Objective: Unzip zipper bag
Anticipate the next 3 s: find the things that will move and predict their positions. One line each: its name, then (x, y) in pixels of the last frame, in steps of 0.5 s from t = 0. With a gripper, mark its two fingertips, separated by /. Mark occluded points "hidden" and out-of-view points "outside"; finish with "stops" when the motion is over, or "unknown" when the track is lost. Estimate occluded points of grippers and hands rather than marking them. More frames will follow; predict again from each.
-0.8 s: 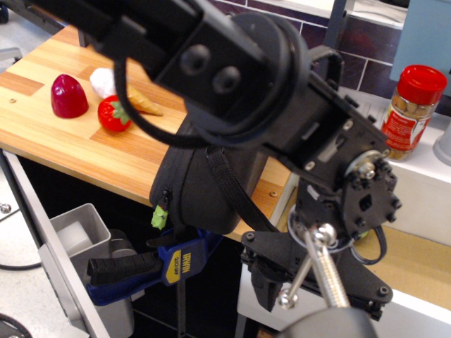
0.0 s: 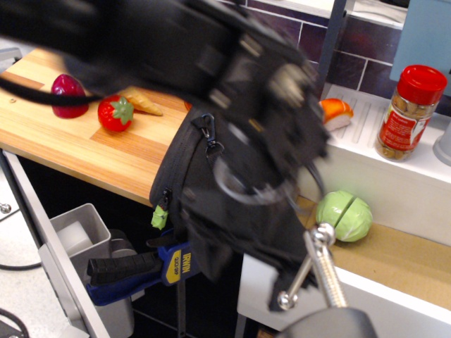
black robot gripper: (211, 279)/(278, 311) (173, 235)/(239, 264) (139, 238)/(194, 272) (130, 240)/(175, 278) (138, 232)/(174, 262) (147, 224)/(172, 243) (155, 216)/(170, 225)

